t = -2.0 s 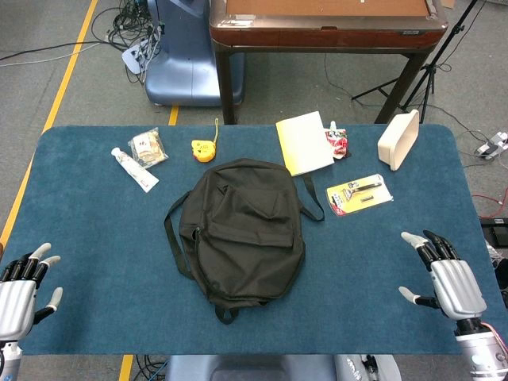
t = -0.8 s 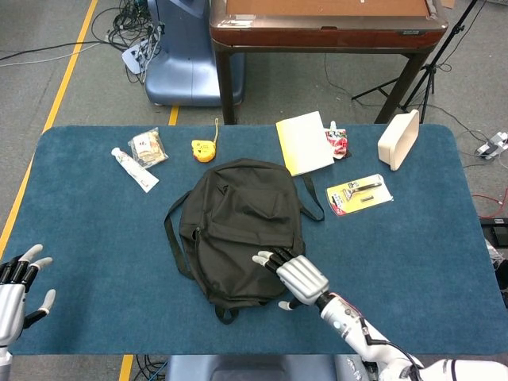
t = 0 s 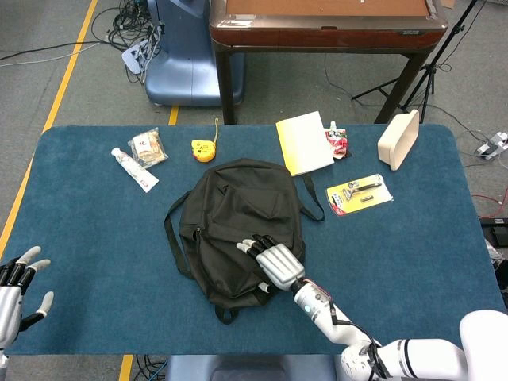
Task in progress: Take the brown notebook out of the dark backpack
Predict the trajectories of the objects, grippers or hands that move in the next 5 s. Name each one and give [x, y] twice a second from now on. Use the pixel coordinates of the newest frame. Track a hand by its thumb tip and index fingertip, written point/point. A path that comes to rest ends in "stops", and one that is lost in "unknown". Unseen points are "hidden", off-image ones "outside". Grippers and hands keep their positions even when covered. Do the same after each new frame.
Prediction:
dark backpack: [242, 233] [242, 233] [242, 233] [241, 233] [240, 234] [237, 238] [237, 250] stops
brown spiral notebook: hidden hidden hidden [250, 236] [250, 236] [250, 240] [249, 252] stops
left robot hand: [51, 293]/[39, 248] [52, 293]/[39, 248] [66, 285]/[59, 241] [121, 280]/[130, 245] [190, 293]/[203, 272] [216, 288]/[229, 272] [217, 284]/[229, 272] [217, 281]/[231, 268] [221, 278]/[246, 260] [229, 277]/[256, 260] [231, 276]/[258, 258]
right robot hand: [260, 285]/[238, 245] [260, 280]/[249, 266] [258, 266]/[249, 257] [253, 240]/[246, 229] [248, 232]/[242, 221] [241, 238]/[234, 227] [253, 239]/[245, 228] [255, 241]/[248, 230] [256, 240]/[249, 230] [259, 236]/[252, 225] [262, 227]/[257, 216]

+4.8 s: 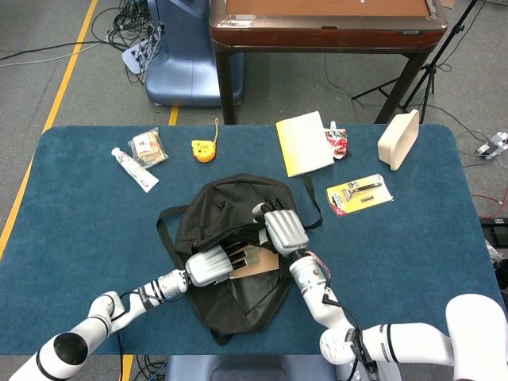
brown spiral notebook: [248, 254] [251, 253] [254, 250] [255, 246] [254, 249] [253, 254] [247, 260] [214, 246] [177, 217] [169, 198] [174, 214]
left robot hand: [230, 276]/[257, 259] [233, 275]/[259, 256] [236, 271]/[255, 253] [238, 265]/[251, 251] [241, 267]/[250, 257] [241, 271]/[248, 262] [229, 268]/[236, 258] [188, 244]/[199, 235] [153, 215]/[164, 205] [156, 193]/[165, 182] [175, 212]/[184, 198]
right robot hand: [261, 231]/[256, 220] [264, 220]/[260, 209] [265, 218]/[260, 207] [266, 216]/[262, 205] [271, 212]/[268, 201] [276, 209]/[273, 197] [279, 211]/[275, 198] [275, 229]/[267, 214] [274, 259]/[261, 230] [305, 264]/[291, 211] [331, 254]/[326, 198]

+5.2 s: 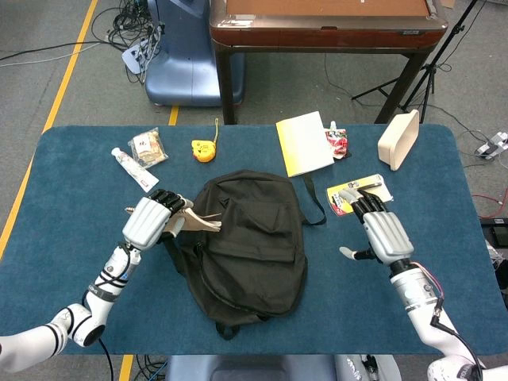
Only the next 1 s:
brown spiral notebook: [176, 220] [181, 263] [181, 263]
left robot hand: [182, 220]/[191, 204] [182, 255]/[186, 205] [108, 239]/[102, 190]
right robot hand: [341, 249]/[341, 192] [360, 252]/[363, 194] [395, 252]/[394, 210]

